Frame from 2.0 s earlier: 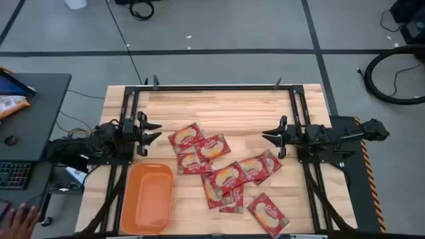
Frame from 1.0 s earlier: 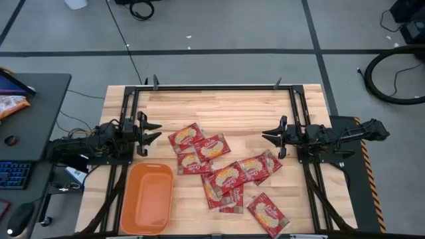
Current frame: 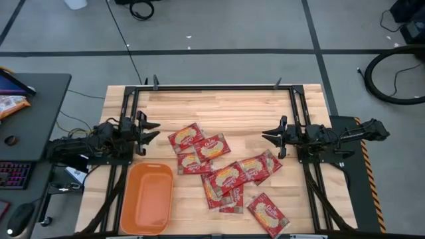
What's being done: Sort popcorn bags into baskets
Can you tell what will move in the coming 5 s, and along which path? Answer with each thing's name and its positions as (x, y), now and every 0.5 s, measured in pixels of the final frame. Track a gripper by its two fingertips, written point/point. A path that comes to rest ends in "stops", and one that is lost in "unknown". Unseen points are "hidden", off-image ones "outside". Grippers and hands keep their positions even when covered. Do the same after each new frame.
robot's left gripper: (160, 124)/(160, 131) (154, 121)/(150, 125) (145, 105)/(141, 106) (171, 107)/(170, 107) (190, 120)/(192, 121) (191, 131)/(195, 136) (189, 139)/(191, 149) (186, 138)/(188, 148) (186, 138)/(189, 147) (185, 142)/(186, 144) (182, 143)/(183, 144)
robot's right gripper: (262, 135)/(262, 132) (262, 135)/(262, 132) (264, 128)/(264, 125) (285, 100)/(284, 99) (277, 105)/(276, 104) (259, 117)/(259, 115) (255, 123)/(255, 122) stops

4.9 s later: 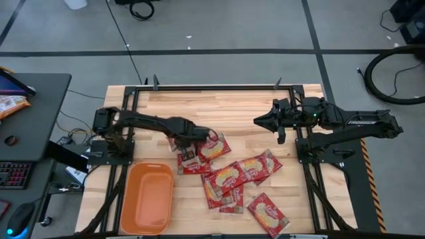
red popcorn bag: (187, 137) (179, 161) (154, 184) (150, 192) (150, 200) stops
robot's left gripper: (183, 143)/(183, 144) (188, 157)/(189, 157) (157, 187)/(158, 187) (153, 199)/(154, 199) (145, 199)/(149, 200) (173, 186)/(179, 188) (201, 160)/(205, 164) (215, 149)/(217, 159) (215, 149)/(217, 158) (208, 151)/(209, 156) (208, 151)/(208, 151)

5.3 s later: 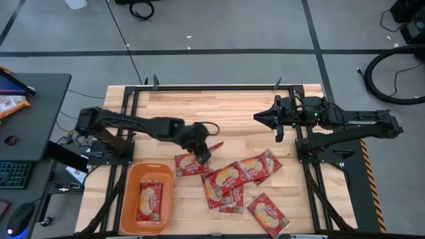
red popcorn bag: (205, 152) (181, 175) (156, 198) (146, 201) (146, 197) stops
red popcorn bag: (193, 163) (193, 163) (193, 163) (193, 163) (193, 163) (193, 163) (193, 163) (193, 163) (193, 163) (192, 165) (188, 174)
robot's left gripper: (207, 152)/(207, 152) (194, 178)/(194, 178) (158, 211)/(158, 211) (141, 195)/(141, 195) (143, 187)/(143, 187) (145, 193)/(145, 193) (162, 192)/(167, 195) (188, 169)/(190, 174) (195, 165)/(197, 174) (193, 168)/(194, 175) (194, 171)/(194, 171)

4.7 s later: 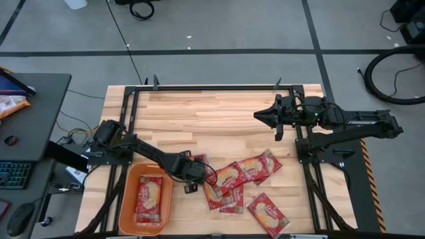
red popcorn bag: (192, 166) (186, 179) (168, 192) (146, 198) (145, 195) (146, 194) stops
robot's left gripper: (193, 173)/(193, 174) (195, 172)/(195, 173) (164, 197)/(164, 197) (148, 194)/(148, 194) (143, 188)/(143, 188) (161, 197)/(164, 199) (193, 183)/(195, 185) (215, 174)/(217, 180) (234, 174)/(237, 183) (233, 178)/(234, 187) (229, 181)/(231, 188)
robot's right gripper: (253, 115)/(253, 114) (253, 116)/(253, 114) (253, 116)/(253, 114) (253, 116)/(253, 114) (253, 116)/(253, 114) (253, 115)/(253, 114) (253, 123)/(253, 121) (256, 130)/(256, 128) (260, 121)/(261, 120) (264, 115)/(265, 114) (264, 116)/(265, 115)

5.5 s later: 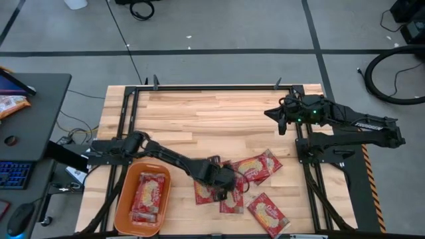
red popcorn bag: (218, 176) (201, 175) (164, 197) (144, 194) (147, 192) stops
robot's left gripper: (222, 178)/(223, 179) (203, 176)/(203, 176) (167, 200)/(167, 200) (148, 195)/(148, 195) (147, 187)/(150, 188) (179, 191)/(183, 195) (197, 176)/(196, 183) (199, 183)/(194, 187) (199, 183)/(194, 186) (199, 186)/(197, 188) (202, 182)/(202, 182)
robot's right gripper: (264, 113)/(264, 112) (264, 107)/(264, 106) (264, 103)/(265, 102) (263, 102)/(263, 102) (261, 103)/(262, 102) stops

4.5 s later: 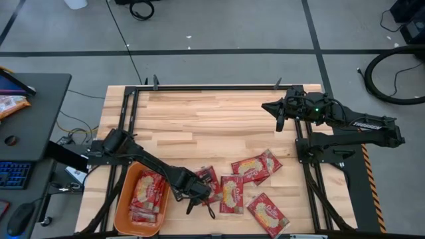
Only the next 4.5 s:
red popcorn bag: (207, 185) (208, 182) (194, 185) (155, 198) (146, 195) (144, 193) (147, 193) stops
robot's left gripper: (199, 186)/(197, 188) (202, 182)/(202, 182) (192, 191)/(192, 191) (149, 202)/(149, 202) (134, 184)/(134, 184) (140, 184)/(143, 185) (182, 170)/(185, 174) (192, 157)/(193, 162) (190, 166)/(191, 170) (190, 172)/(191, 177)
robot's right gripper: (261, 105)/(262, 105) (261, 106)/(262, 105) (261, 106)/(262, 105) (261, 106)/(261, 105) (261, 106)/(261, 105) (261, 106)/(261, 105) (260, 112)/(260, 111) (258, 151)/(258, 149) (259, 163)/(259, 155) (259, 164)/(259, 157)

